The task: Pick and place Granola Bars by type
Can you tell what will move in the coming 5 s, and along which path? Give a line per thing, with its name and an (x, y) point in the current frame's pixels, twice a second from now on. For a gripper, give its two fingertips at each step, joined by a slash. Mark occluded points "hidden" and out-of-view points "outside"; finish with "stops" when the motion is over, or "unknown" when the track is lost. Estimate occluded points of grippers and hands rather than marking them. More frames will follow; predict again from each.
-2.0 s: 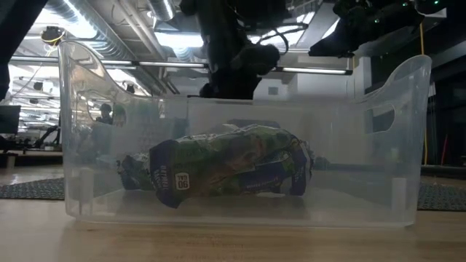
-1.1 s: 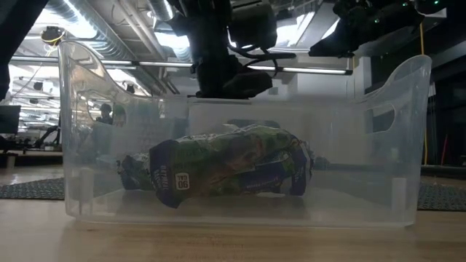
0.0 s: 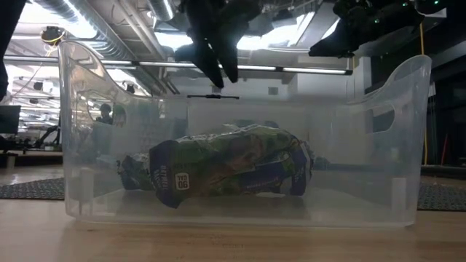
blue and red granola bar: hidden hidden hidden hidden hidden hidden hidden hidden hidden (177, 35) (191, 25)
robot's left gripper: (223, 87)/(233, 82) (181, 86)/(194, 86) (131, 103)/(144, 107) (107, 137)/(123, 142) (96, 135)/(117, 135) (101, 159)/(121, 157) (94, 165)/(108, 165) (103, 166)/(104, 166) (147, 118)/(147, 118) (188, 47)/(188, 47) (200, 35)/(200, 35)
robot's right gripper: (310, 51)/(308, 55) (310, 51)/(308, 55) (310, 51)/(308, 55) (310, 51)/(308, 55) (309, 50)/(308, 54) (309, 50)/(308, 54) (309, 50)/(308, 54) (309, 50)/(308, 54) (309, 49)/(308, 54) (303, 31)/(303, 39) (281, 8)/(277, 28)

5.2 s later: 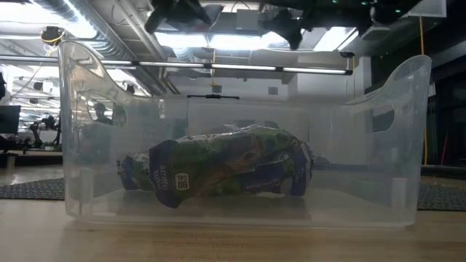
blue and red granola bar: (198, 20) (200, 18) (201, 17) (203, 15) (203, 15) (218, 26) (255, 61) (264, 85) (256, 113) hidden hidden
robot's left gripper: (209, 25)/(209, 25) (212, 20)/(213, 19) (212, 20)/(213, 19) (213, 18)/(214, 18) (214, 18)/(215, 16) (198, 8)/outside outside (189, 0)/outside (189, 2)/outside (189, 3)/outside (187, 5)/outside
robot's right gripper: (266, 3)/(262, 25) outside/(229, 16) outside/(211, 12) outside/(209, 6) outside (213, 13)/(213, 15) (252, 47)/(252, 49) (253, 75)/(253, 75) (241, 98)/(241, 98) (239, 116)/(239, 116) (237, 125)/(237, 125)

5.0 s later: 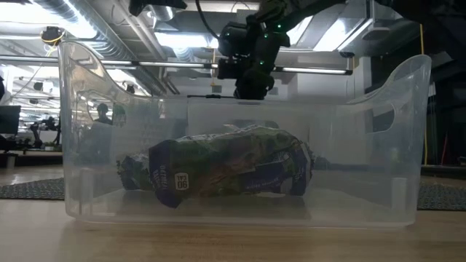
robot's left gripper: (187, 5)/outside (183, 12)/(188, 0) (180, 15)/(186, 4) (177, 19)/(182, 9) (160, 20)/(164, 11) (124, 70)/(129, 61) (131, 95)/(133, 85) (122, 45)/(111, 31) (124, 65)/(115, 55) stops
robot's right gripper: (237, 125)/(237, 125) (240, 125)/(239, 126) (234, 77)/(234, 79) (245, 85)/(244, 87) (236, 100)/(235, 100) (233, 99)/(233, 98) (232, 98)/(232, 98) (229, 97)/(228, 97) (229, 97)/(228, 97) (233, 100)/(232, 100) (236, 131)/(234, 130)

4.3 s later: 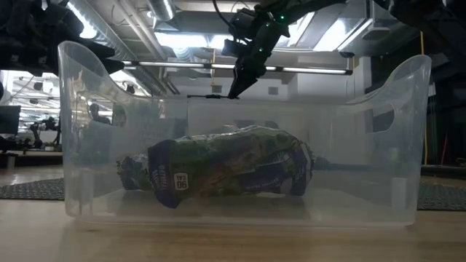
robot's right gripper: (231, 97)/(230, 97) (234, 118)/(232, 117) (238, 145)/(235, 143) (237, 144)/(235, 143) (233, 134)/(232, 133) (239, 145)/(238, 144) (242, 159)/(240, 158) (240, 158)/(239, 158) (241, 156)/(241, 156) (235, 122)/(235, 122) (245, 99)/(245, 99)

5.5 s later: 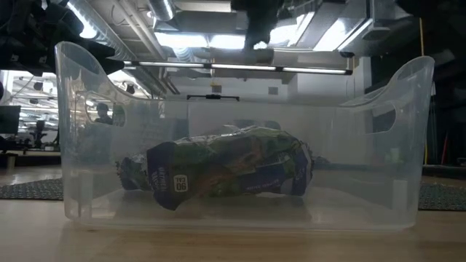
white and yellow granola bar: (244, 56) (253, 17) (252, 57) (252, 93) (254, 116) hidden hidden hidden hidden hidden hidden
robot's right gripper: (245, 54)/(245, 54) (256, 15)/(256, 16) (253, 54)/(253, 54) (247, 89)/(248, 90) (248, 110)/(248, 110) (247, 139)/(247, 139) (248, 147)/(252, 149) (245, 60)/(252, 69) (313, 25)/(314, 32) (376, 27)/(364, 40) (384, 25)/(368, 38)

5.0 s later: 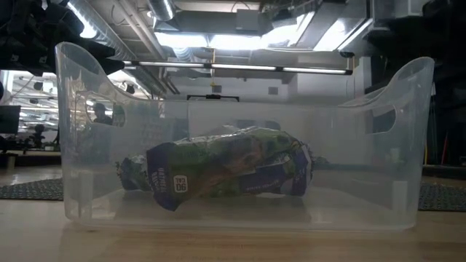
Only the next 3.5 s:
robot's right gripper: (384, 25)/(368, 38) (387, 56)/(368, 67) (383, 61)/(366, 73) (376, 65)/(362, 79) stops

